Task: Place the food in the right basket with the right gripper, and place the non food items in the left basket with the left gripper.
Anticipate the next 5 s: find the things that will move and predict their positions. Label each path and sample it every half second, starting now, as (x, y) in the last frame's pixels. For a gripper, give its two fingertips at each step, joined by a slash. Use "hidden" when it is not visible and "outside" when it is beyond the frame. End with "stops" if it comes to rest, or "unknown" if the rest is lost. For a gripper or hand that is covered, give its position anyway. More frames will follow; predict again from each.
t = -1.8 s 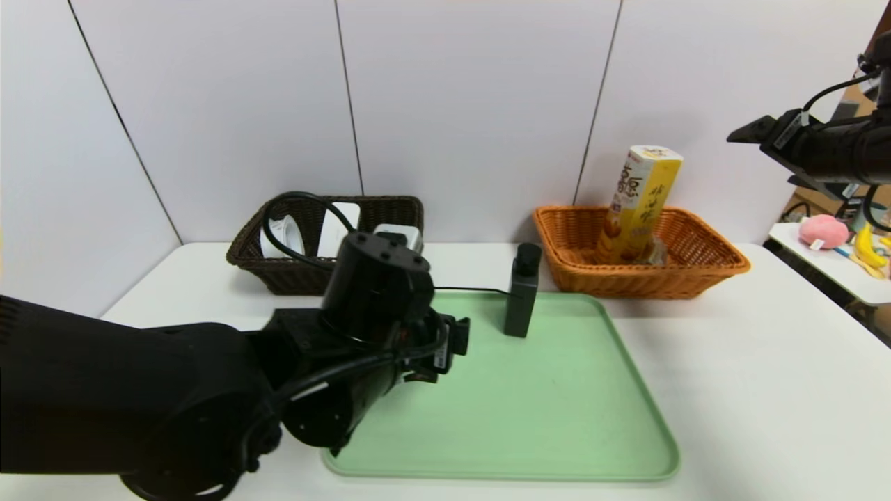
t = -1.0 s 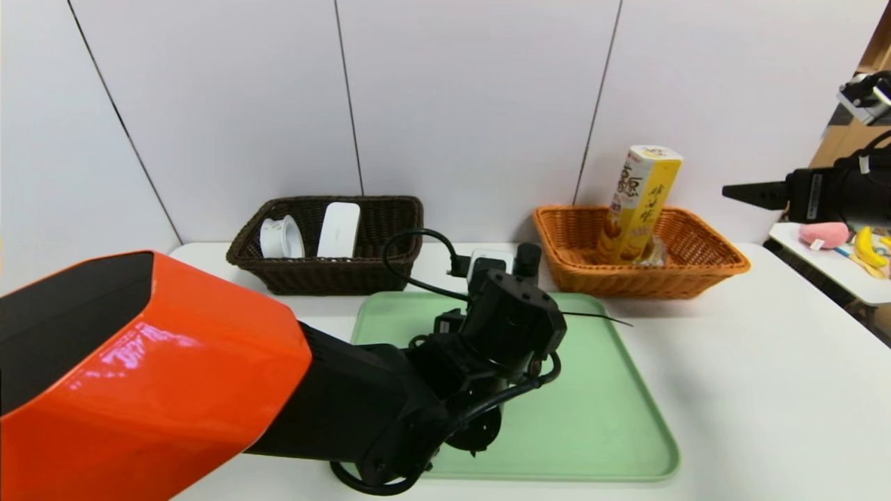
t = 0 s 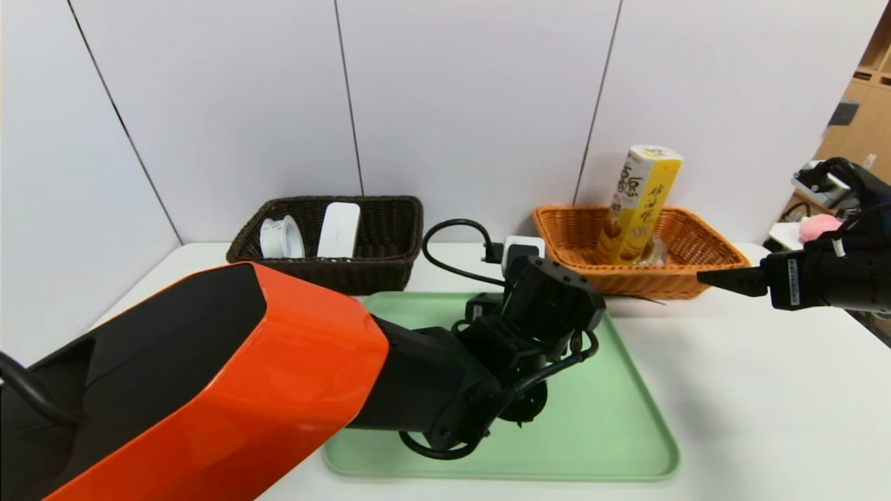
dark pump bottle: hidden hidden hidden hidden hidden hidden hidden hidden hidden (398, 170) (370, 194)
robot's left gripper: (490, 296)/(558, 305) (491, 290)/(557, 300) (489, 288)/(553, 298) (488, 287)/(552, 298) (490, 281)/(554, 292) (487, 279)/(550, 290) (497, 281)/(540, 288) (507, 282)/(528, 285) (504, 236)/(529, 239) (387, 148)/(411, 147) (360, 178)/(381, 177)
robot's right gripper: (703, 278)/(765, 267) (700, 286)/(761, 274) (699, 296)/(760, 284) (698, 300)/(759, 288) (697, 302)/(758, 289) (696, 308)/(756, 296) (696, 309)/(756, 296) (693, 312)/(753, 299) (693, 313)/(753, 300) (679, 299)/(737, 285) (674, 294)/(731, 281)

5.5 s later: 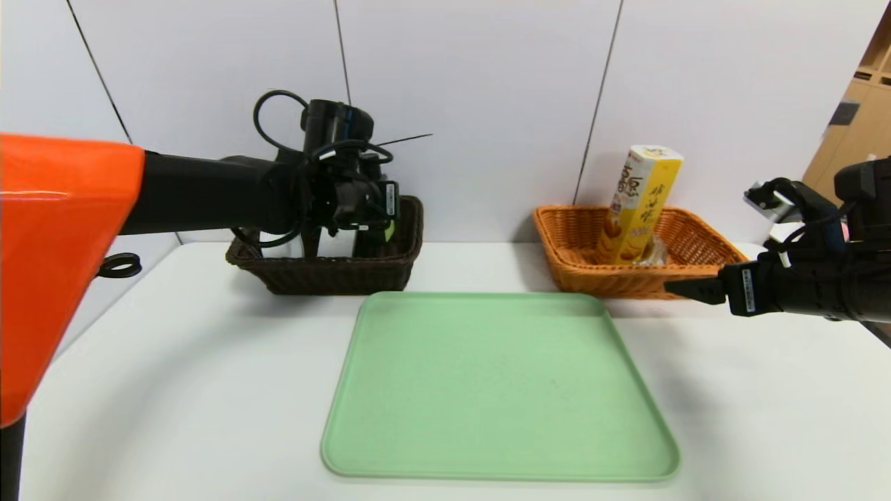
robot's left gripper: (369, 201)/(388, 200) (374, 213)/(396, 212) (361, 207)/(403, 206) (276, 150)/(345, 150) outside/(57, 202) outside outside outside outside outside outside
robot's right gripper: (672, 287)/(729, 275) (673, 287)/(730, 275) (673, 288)/(730, 276) (704, 247)/(766, 239) (817, 314)/outside outside outside outside outside outside outside

